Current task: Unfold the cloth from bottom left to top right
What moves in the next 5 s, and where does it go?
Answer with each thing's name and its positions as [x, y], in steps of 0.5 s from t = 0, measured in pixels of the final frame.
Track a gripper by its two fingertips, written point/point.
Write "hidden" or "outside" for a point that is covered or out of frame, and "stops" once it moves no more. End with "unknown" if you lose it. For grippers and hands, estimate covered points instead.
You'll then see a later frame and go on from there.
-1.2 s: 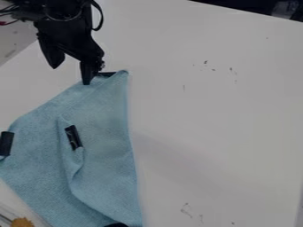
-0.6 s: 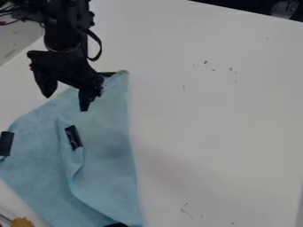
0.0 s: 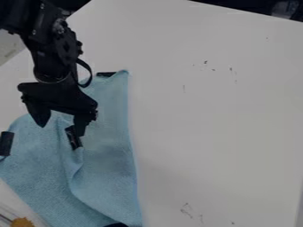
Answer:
light blue cloth: [77, 156] [77, 156] [76, 156] [76, 156] [76, 156] [76, 156] [76, 156] [75, 156] [72, 155] [70, 153] [77, 150]
black robot gripper: [42, 127]/[79, 136] [49, 136]/[83, 145] [57, 143]/[81, 149] [63, 145]/[74, 149] [58, 139]/[73, 143] [50, 134]/[80, 140] [49, 138]/[84, 145] [52, 143]/[82, 150] [58, 146]/[71, 150] [83, 120]/[92, 123] [139, 97]/[148, 99]

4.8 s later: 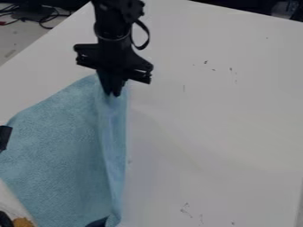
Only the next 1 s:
light blue cloth: [69, 152] [89, 147] [102, 148]
black robot gripper: [108, 94]/[116, 97] [178, 104]/[186, 106] [202, 122]/[211, 124]

